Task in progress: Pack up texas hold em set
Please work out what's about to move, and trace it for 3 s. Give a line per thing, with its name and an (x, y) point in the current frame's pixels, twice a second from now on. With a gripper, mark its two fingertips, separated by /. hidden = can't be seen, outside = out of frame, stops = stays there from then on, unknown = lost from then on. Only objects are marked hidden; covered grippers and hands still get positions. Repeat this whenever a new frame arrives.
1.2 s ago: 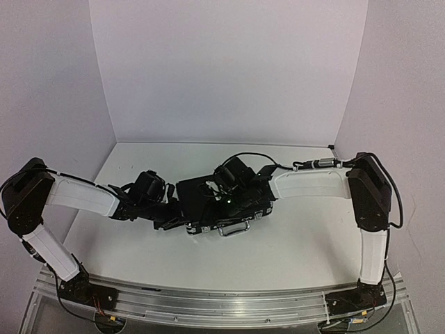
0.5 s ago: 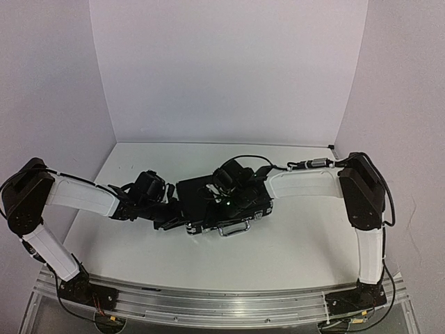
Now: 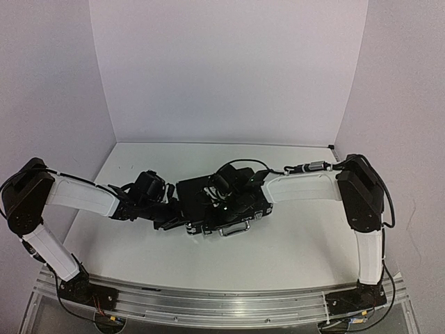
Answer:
robot's left gripper: (184, 222)/(192, 218) (184, 222)/(191, 218) (181, 219)/(189, 215) (181, 223)/(188, 219) (175, 225)/(184, 220) (129, 191)/(153, 174) (99, 195)/(123, 177)
robot's right gripper: (205, 228)/(209, 227) (205, 230)/(209, 229) (201, 227)/(206, 225) (208, 233)/(214, 230) (213, 225)/(225, 221) (314, 160)/(340, 167) (348, 171)/(373, 181)

